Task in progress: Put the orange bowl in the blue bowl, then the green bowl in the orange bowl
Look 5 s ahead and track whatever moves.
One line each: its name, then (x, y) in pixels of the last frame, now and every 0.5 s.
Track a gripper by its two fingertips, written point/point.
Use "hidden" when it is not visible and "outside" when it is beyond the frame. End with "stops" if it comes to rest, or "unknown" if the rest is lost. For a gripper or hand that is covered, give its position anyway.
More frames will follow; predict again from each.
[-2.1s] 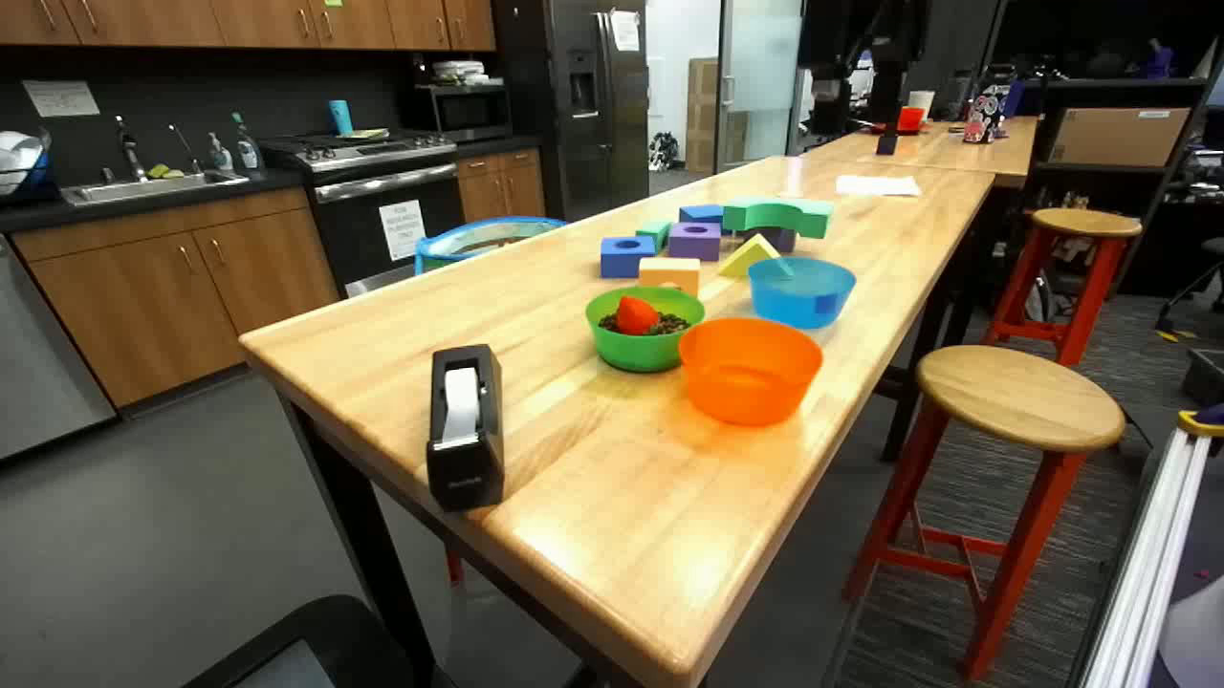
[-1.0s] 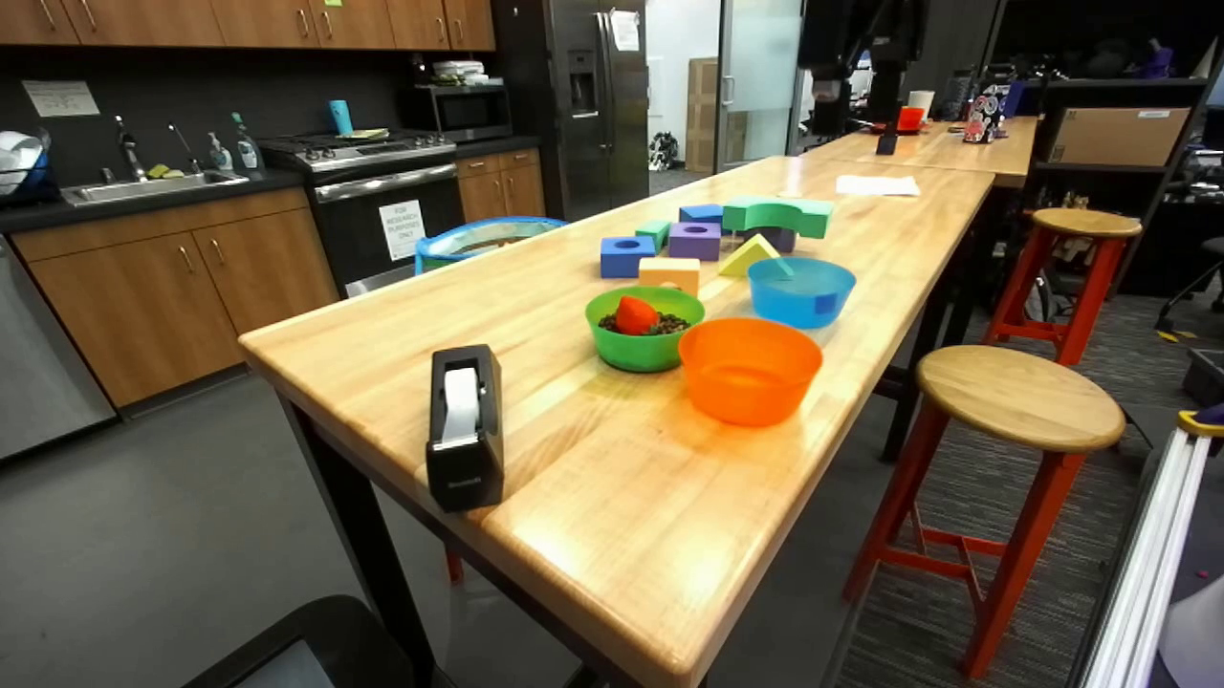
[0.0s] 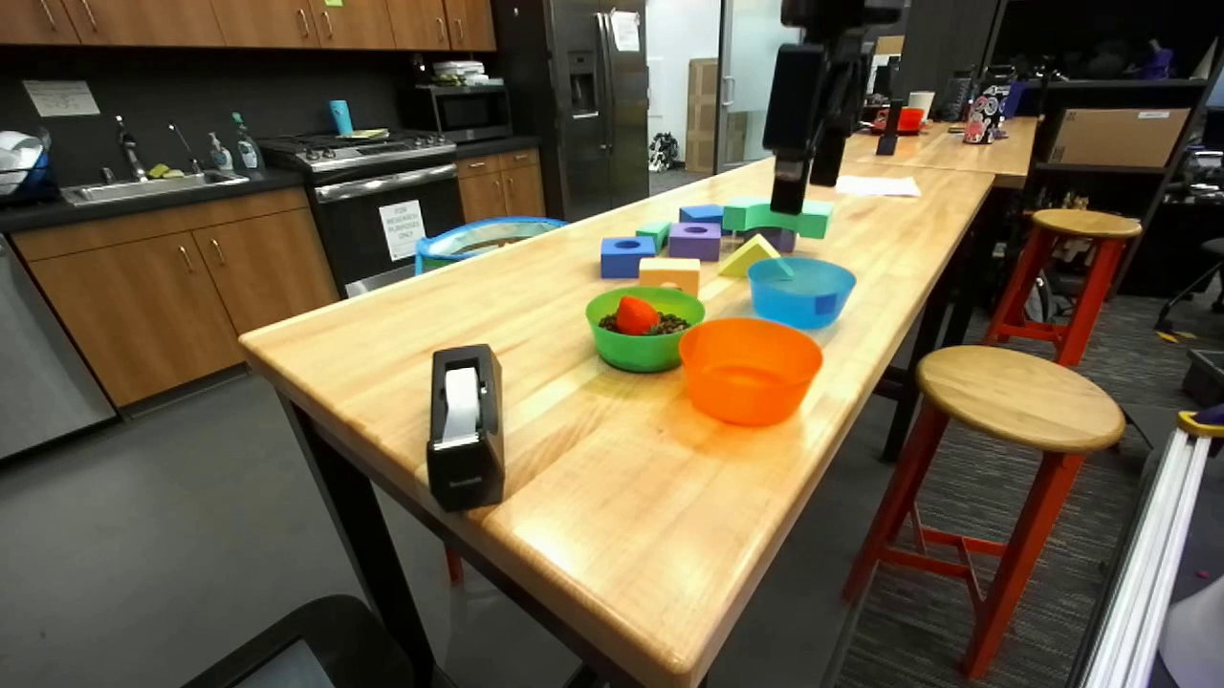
orange bowl: (750, 369) (750, 369) (750, 369) (750, 369) (750, 369) (750, 369) (754, 369) (773, 364) (781, 288) (785, 198) (803, 184)
gripper: (819, 189)/(786, 213) (810, 265)/(785, 304) (800, 308)/(779, 352) (799, 335)/(778, 380) (798, 323)/(774, 358) (793, 329)/(773, 356) (786, 345)/(779, 354) (784, 340)/(783, 341) (795, 265)/(794, 266) (802, 166)/(800, 166) (832, 175)/(830, 175)

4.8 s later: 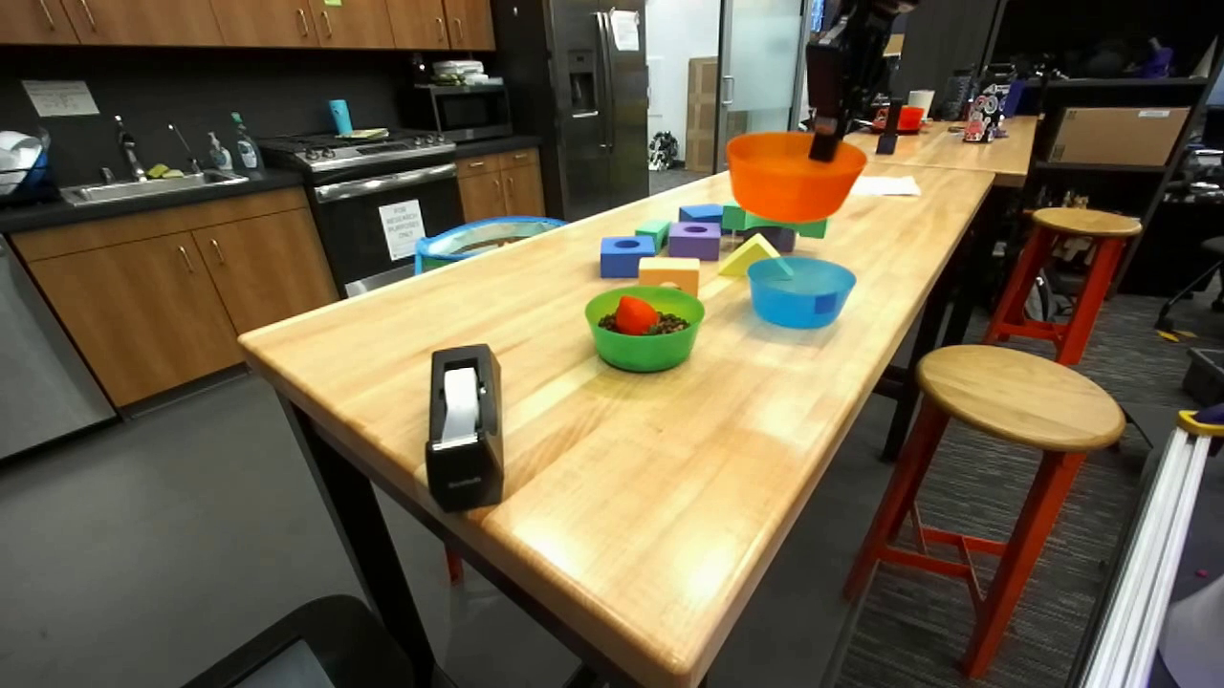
orange bowl: (796, 174) (813, 198) (815, 222) (815, 233) (815, 245) (816, 253) (812, 256) (805, 254) (803, 260) (801, 271) (799, 287)
gripper: (821, 165)/(820, 165) (844, 192)/(842, 192) (846, 216)/(844, 215) (839, 235)/(837, 235) (848, 238)/(846, 238) (849, 247)/(847, 247) (846, 248)/(844, 248) (839, 246)/(837, 246) (835, 250)/(834, 250) (837, 257)/(834, 257) (850, 257)/(821, 256)

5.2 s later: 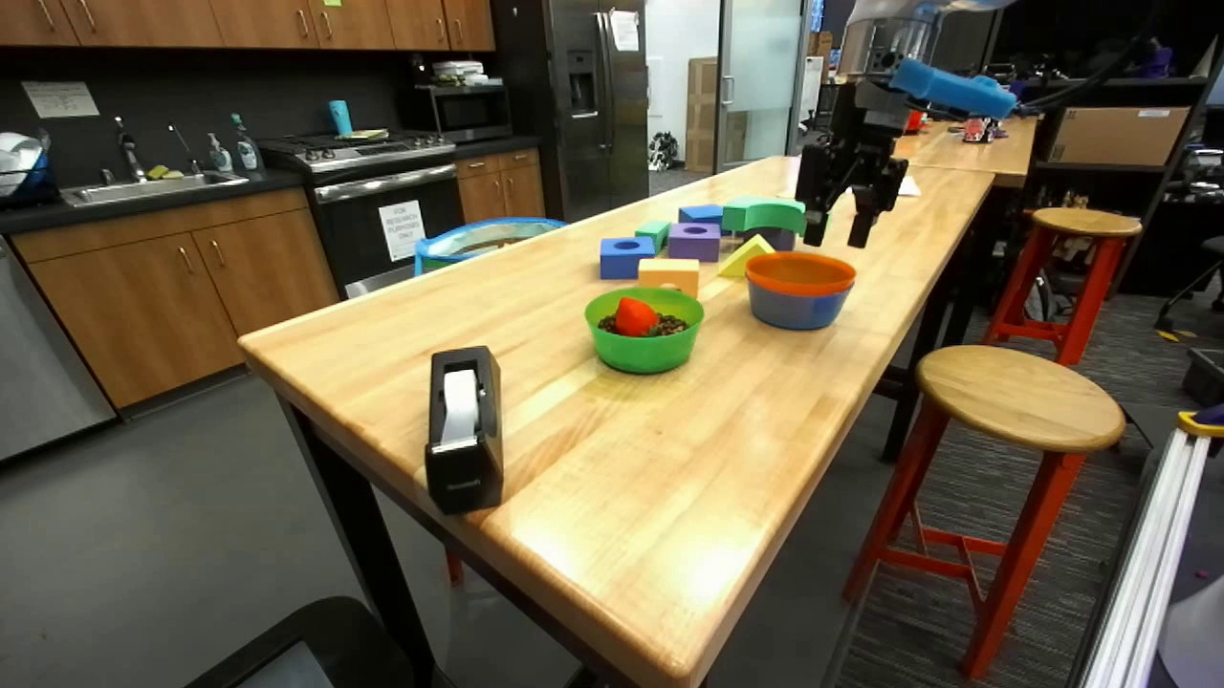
gripper: (853, 251)/(814, 249) (829, 193)/(782, 192) (787, 155)/(746, 159) (761, 199)/(726, 218) (748, 240)/(711, 270) (739, 271)/(698, 306) (726, 279)/(681, 307) (725, 281)/(680, 308) (713, 274)/(659, 297) (721, 282)/(662, 302) (715, 305)/(678, 318)

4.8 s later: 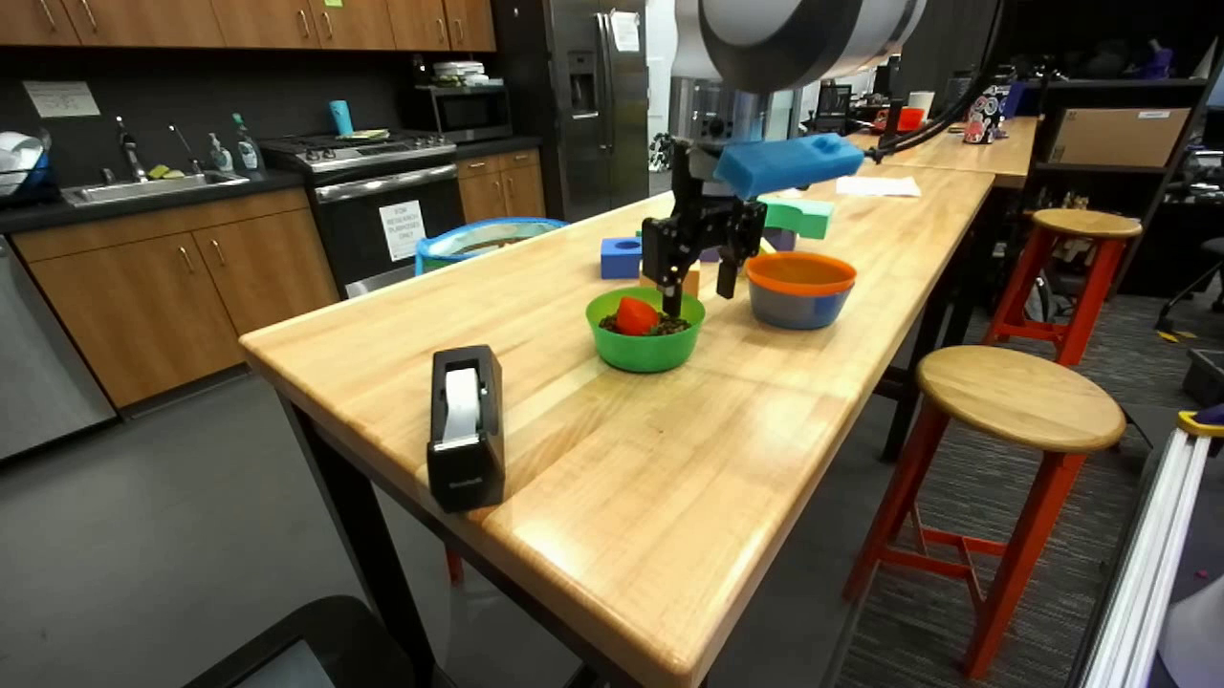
green bowl with strawberry: (645, 329) (650, 324) (650, 317) (650, 308) stops
gripper: (722, 296)/(671, 314) (702, 311)/(686, 316) (689, 302)/(686, 303) (691, 286)/(687, 287) (699, 258)/(695, 259) (706, 254)/(694, 255) (723, 256)/(679, 261) (731, 270)/(671, 279) (727, 285)/(670, 295) (723, 306)/(678, 314) (700, 315)/(691, 316)

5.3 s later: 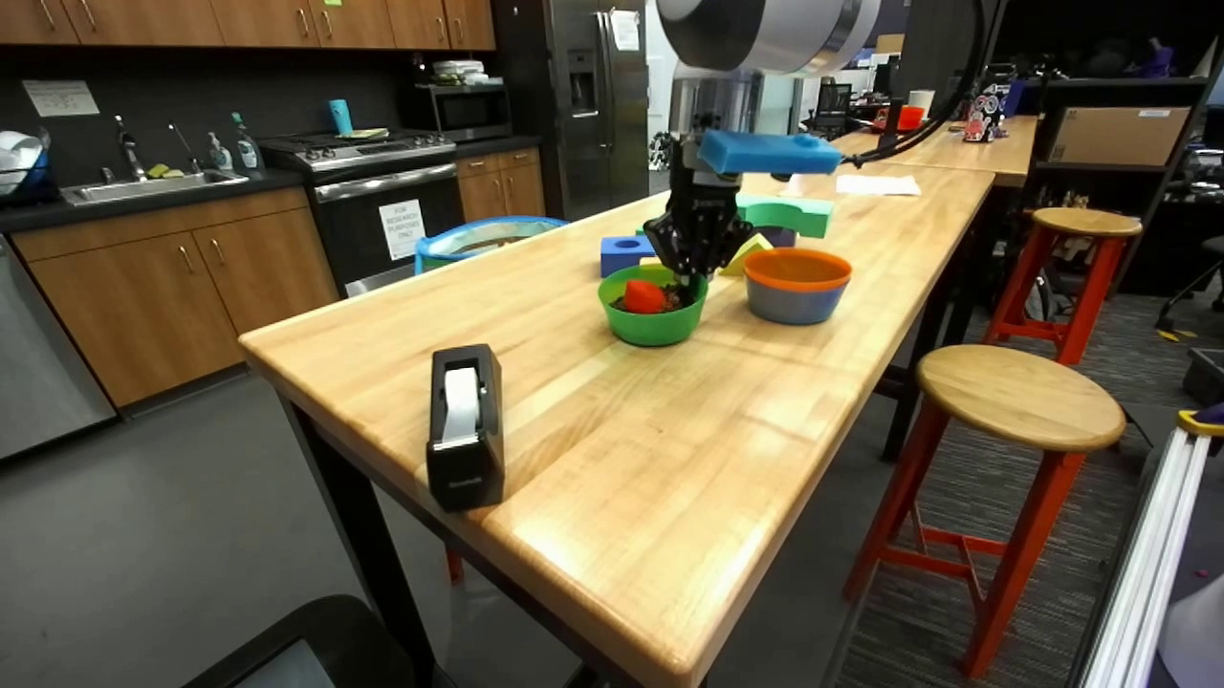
green bowl with strawberry: (652, 306) (647, 306) (645, 299) (646, 270) (662, 231) (710, 205) (758, 207) (787, 231) (803, 239) (803, 243) (802, 251)
gripper: (693, 307)/(686, 307) (689, 307)/(683, 307) (687, 303)/(680, 304) (685, 278)/(679, 278) (697, 241)/(691, 240) (751, 212)/(745, 211) (794, 219)/(788, 218) (823, 249)/(817, 247) (837, 258)/(831, 256) stops

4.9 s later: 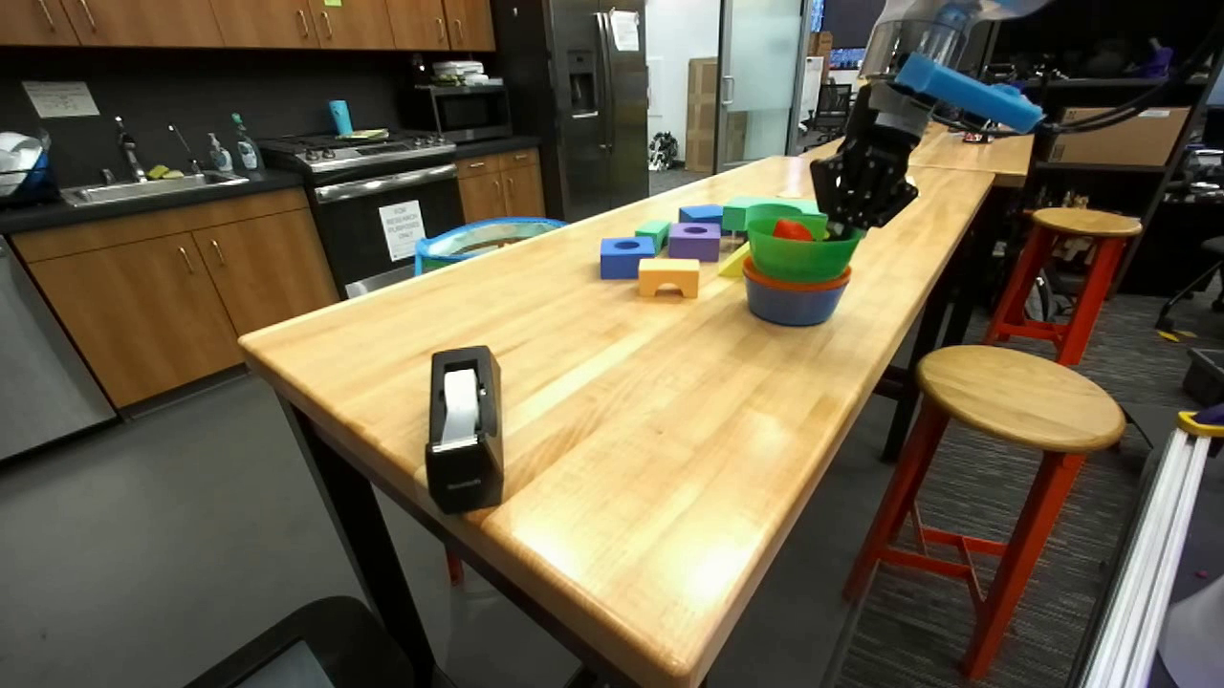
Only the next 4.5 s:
green bowl with strawberry: (803, 248) (798, 258) (799, 268) (803, 279) stops
gripper: (838, 263)/(832, 261) (836, 265)/(830, 263) (842, 263)/(822, 259) (857, 257)/(808, 245) (857, 245)/(798, 231) (838, 205)/(780, 194) (818, 162)/(760, 157) (799, 143)/(744, 146) (776, 139)/(728, 149) (771, 139)/(725, 151)

